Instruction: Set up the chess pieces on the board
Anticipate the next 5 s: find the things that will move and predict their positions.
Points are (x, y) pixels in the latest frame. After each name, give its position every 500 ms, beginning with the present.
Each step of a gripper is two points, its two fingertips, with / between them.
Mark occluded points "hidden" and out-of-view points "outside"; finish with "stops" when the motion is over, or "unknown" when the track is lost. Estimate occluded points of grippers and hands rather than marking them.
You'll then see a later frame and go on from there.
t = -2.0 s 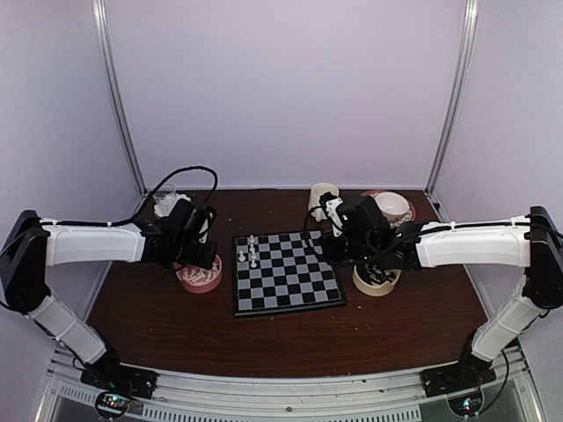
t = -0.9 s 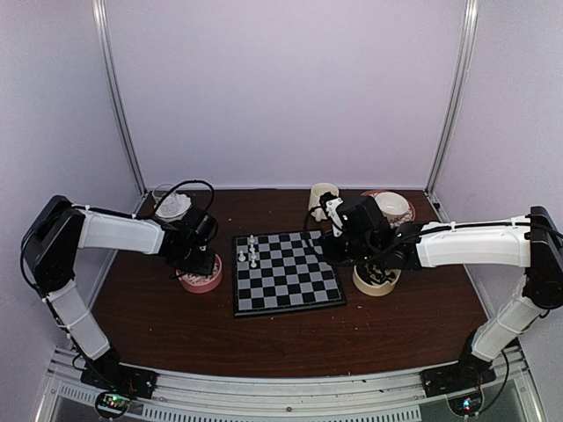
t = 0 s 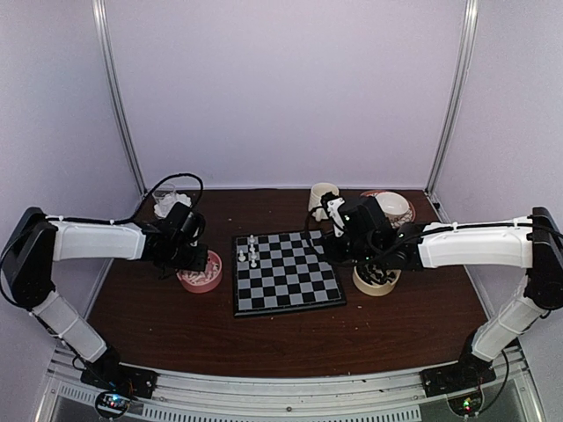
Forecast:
white chess piece: hidden hidden (247, 261) (262, 269) (265, 273) hidden hidden hidden hidden hidden hidden
left gripper: (204, 270)/(201, 271) (220, 259)/(218, 263) (250, 255)/(249, 259) (267, 260)/(264, 265) (271, 264)/(268, 270) (272, 263)/(270, 269) (265, 259)/(262, 265) (254, 252)/(251, 260) (247, 252)/(244, 260) (243, 256)/(241, 264) (242, 258)/(239, 266)
right gripper: (320, 244)/(322, 255) (310, 244)/(311, 256) (282, 260)/(285, 271) (268, 270)/(271, 280) (265, 271)/(266, 280) (265, 272)/(266, 278) (265, 271)/(267, 275) (265, 268)/(268, 272) (271, 272)/(274, 275) (282, 280)/(284, 283) (284, 282)/(287, 285)

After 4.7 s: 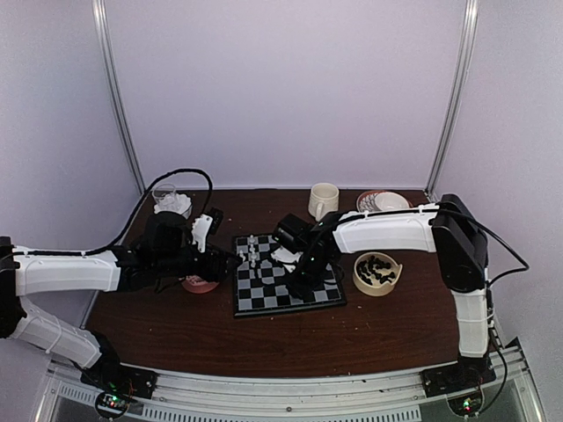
white chess piece: hidden hidden hidden hidden hidden (271, 288) (263, 289) (254, 289) (250, 290) stops
left gripper: (242, 258)/(239, 266) (242, 258)/(239, 266) (242, 258)/(239, 266) (244, 260)/(240, 268) (248, 266)/(247, 276) (255, 275)/(257, 290) (257, 280)/(260, 296) (256, 283)/(258, 298) (254, 287)/(255, 300) stops
right gripper: (285, 282)/(288, 286) (284, 282)/(286, 285) (283, 281)/(285, 285) (286, 280)/(289, 284) (283, 282)/(286, 286) (275, 285)/(276, 290) (264, 288)/(267, 293) (255, 289)/(259, 294) (251, 290)/(255, 296) stops

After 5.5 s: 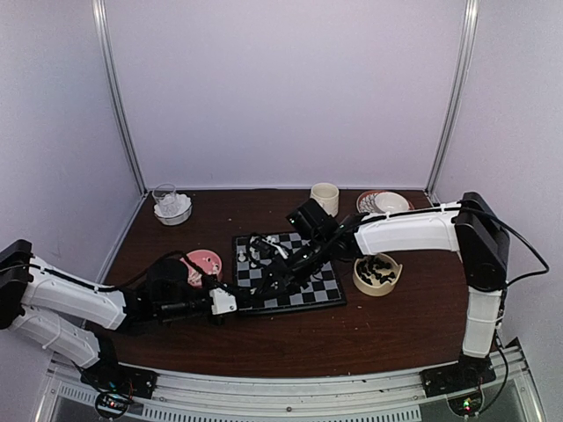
left gripper: (259, 291)/(259, 301) (263, 287)/(262, 297) (268, 284)/(266, 293) (252, 273)/(249, 283) (226, 257)/(221, 270) (215, 251)/(207, 271) (214, 251)/(206, 271) (214, 251)/(205, 272) (214, 251)/(205, 272) (218, 253)/(210, 272) (236, 260)/(232, 272)
right gripper: (252, 290)/(255, 296) (254, 284)/(258, 293) (256, 279)/(260, 289) (267, 278)/(272, 287) (276, 278)/(283, 287) (265, 271)/(273, 283) (258, 288)/(265, 296) (252, 300)/(259, 306) (252, 299)/(256, 305) (254, 297)/(257, 301) (266, 287)/(268, 291)

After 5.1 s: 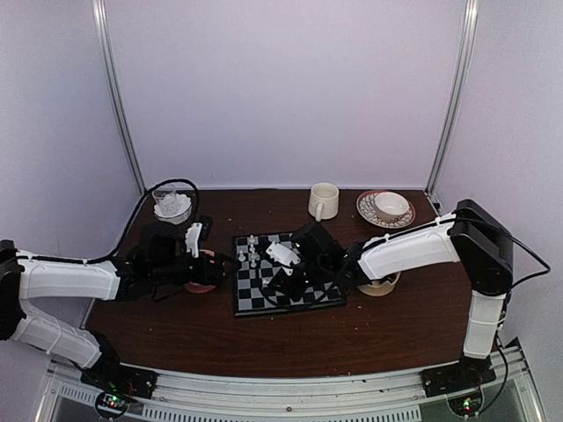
white chess piece: hidden (266, 286) hidden hidden hidden hidden hidden (233, 271) hidden hidden (241, 238)
left gripper: (240, 261)/(237, 272) (256, 272)/(253, 279) (261, 274)/(259, 281) (266, 276)/(265, 284) (267, 278)/(265, 283) (263, 277)/(261, 282) (247, 272)/(245, 277) (232, 266)/(231, 271) (237, 240)/(234, 243) (241, 230)/(237, 231) (243, 235)/(239, 236)
right gripper: (268, 285)/(271, 288) (265, 284)/(268, 288) (264, 282)/(266, 287) (263, 280)/(265, 285) (263, 279)/(265, 286) (265, 278)/(268, 288) (274, 280)/(278, 290) (284, 279)/(290, 290) (286, 276)/(293, 289) stops

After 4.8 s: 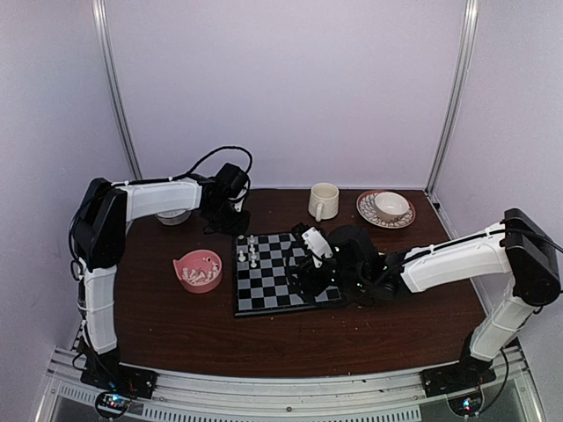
left gripper: (242, 234)/(238, 235) (243, 236)/(239, 237) (244, 238)/(239, 238) (244, 239)/(239, 239) (244, 241)/(238, 241) (244, 241)/(237, 241) (240, 237)/(233, 238) (208, 261)/(202, 262) (206, 259)/(200, 260) (210, 261)/(204, 261) (210, 263)/(206, 263)

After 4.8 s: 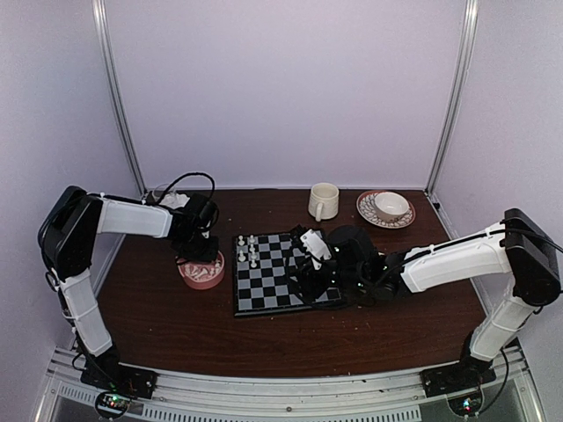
left gripper: (211, 263)/(206, 263) (209, 264)/(207, 264) (216, 267)/(213, 267) (223, 269)/(219, 270) (242, 277)/(239, 279) (263, 283)/(260, 286) (276, 282)/(273, 286) (278, 283)/(276, 287) (279, 284)/(276, 288) (279, 284)/(276, 290) (274, 287)/(271, 293)
right gripper: (289, 277)/(296, 290) (289, 277)/(296, 290) (289, 277)/(296, 290) (289, 277)/(296, 290) (297, 266)/(302, 277) (299, 258)/(304, 267) (284, 263)/(290, 274) (276, 269)/(281, 280) (274, 276)/(277, 284) (274, 279)/(277, 284) (285, 270)/(287, 274)

